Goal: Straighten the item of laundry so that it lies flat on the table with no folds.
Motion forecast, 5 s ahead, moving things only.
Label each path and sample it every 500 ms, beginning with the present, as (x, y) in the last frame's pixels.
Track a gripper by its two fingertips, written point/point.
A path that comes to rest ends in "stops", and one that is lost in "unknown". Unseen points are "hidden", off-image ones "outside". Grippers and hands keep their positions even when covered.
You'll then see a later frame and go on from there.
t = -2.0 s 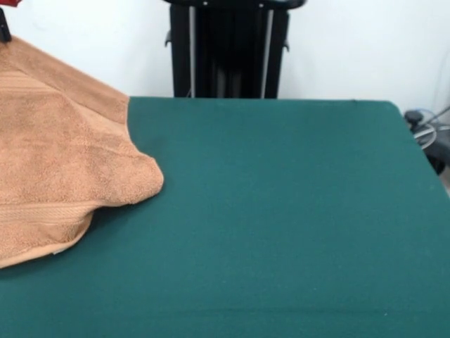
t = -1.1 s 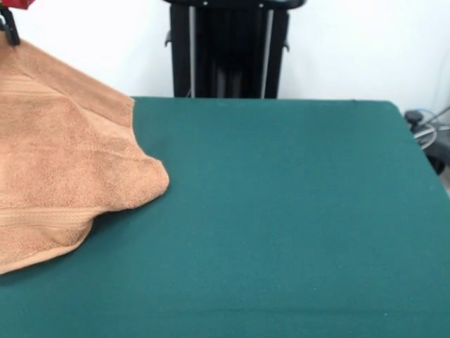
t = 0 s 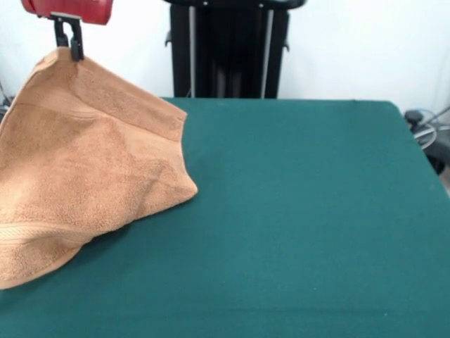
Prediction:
orange towel: (75, 166) (80, 165) (87, 163) (95, 159) (99, 155) (102, 155) (106, 153) (112, 151) (125, 154) (142, 159) (151, 167)
gripper: (74, 59)/(74, 59) (88, 57)/(88, 57) (108, 57)/(108, 57) (130, 57)/(130, 57) (141, 55)/(141, 55) (152, 59)/(152, 59) (165, 59)/(165, 59) (173, 59)/(173, 59) (187, 65)/(187, 65) (201, 67)/(201, 67) (209, 72)/(209, 72)

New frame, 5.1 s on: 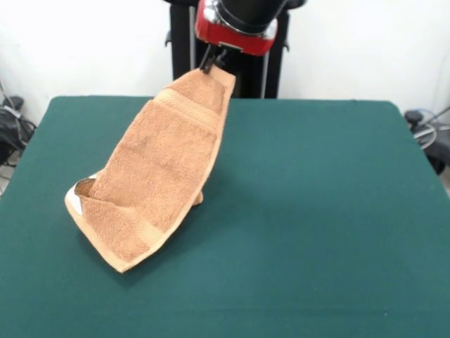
orange towel: (153, 169) (155, 174) (157, 178) (158, 184) (160, 189) (162, 194) (164, 199) (167, 206) (170, 212) (173, 218) (174, 222)
gripper: (211, 74)/(211, 74) (220, 83)/(220, 83) (225, 92)/(225, 92) (234, 102)/(234, 102) (241, 112)/(241, 112) (249, 124)/(249, 124) (256, 139)/(256, 139) (263, 155)/(263, 155) (269, 168)/(269, 168) (276, 184)/(276, 184) (279, 194)/(279, 194)

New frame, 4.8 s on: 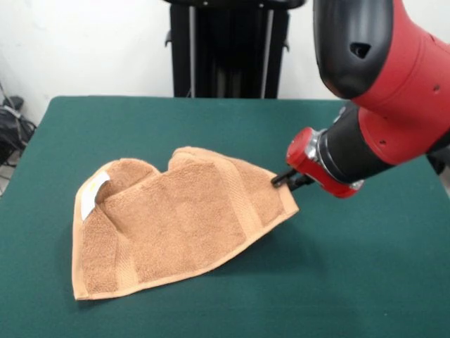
orange towel: (173, 220) (176, 225) (182, 228) (187, 229) (193, 231) stops
gripper: (277, 189)/(277, 189) (283, 200)/(283, 200) (294, 216)/(294, 216) (299, 225)/(299, 225) (307, 232)/(307, 232) (307, 233)/(306, 231) (315, 231)/(298, 215) (293, 219)/(274, 201) (258, 165)/(238, 144) (233, 145)/(214, 125) (201, 149)/(182, 129)

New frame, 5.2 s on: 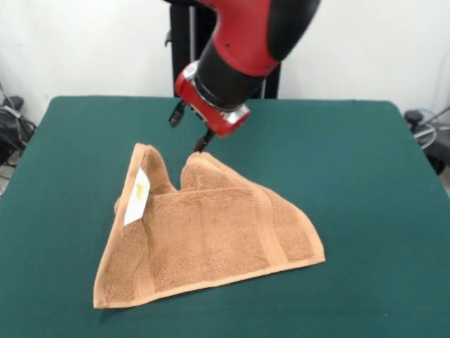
gripper: (189, 146)/(171, 128) (199, 151)/(180, 134) (208, 157)/(189, 141) (205, 161)/(185, 146) (204, 161)/(184, 147) (209, 164)/(189, 150) (223, 142)/(202, 129) (236, 121)/(215, 109) (233, 123)/(213, 112) (229, 129)/(210, 118) (223, 138)/(204, 127)

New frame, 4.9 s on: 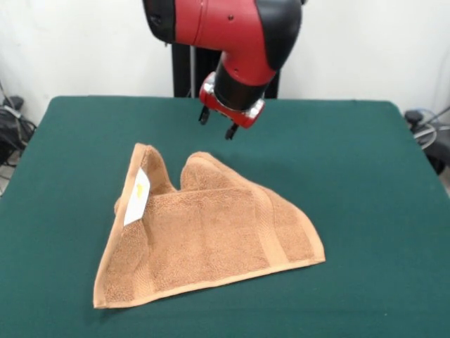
gripper: (224, 136)/(205, 125) (222, 144)/(203, 134) (224, 154)/(205, 145) (215, 156)/(195, 148) (189, 144)/(169, 135) (173, 140)/(153, 130) (161, 139)/(141, 129) (155, 145)/(136, 134) (156, 146)/(138, 135) (157, 146)/(139, 136) (159, 148)/(141, 138)

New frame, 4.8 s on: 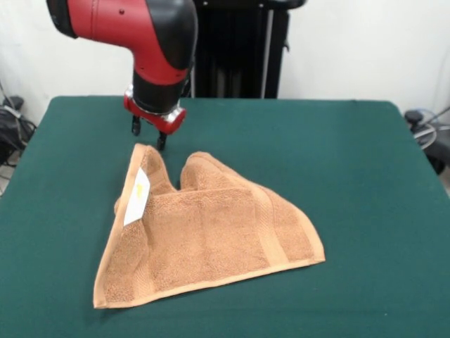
orange towel: (193, 232) (193, 232) (193, 232) (195, 233) (197, 234) (198, 234) (204, 236) stops
gripper: (157, 147)/(139, 136) (162, 149)/(144, 139) (175, 153)/(157, 143) (191, 159)/(173, 151) (197, 161)/(178, 153) (197, 161)/(178, 154) (210, 166)/(190, 158) (218, 146)/(197, 137) (208, 137)/(187, 127) (205, 136)/(184, 126) (205, 143)/(184, 133)

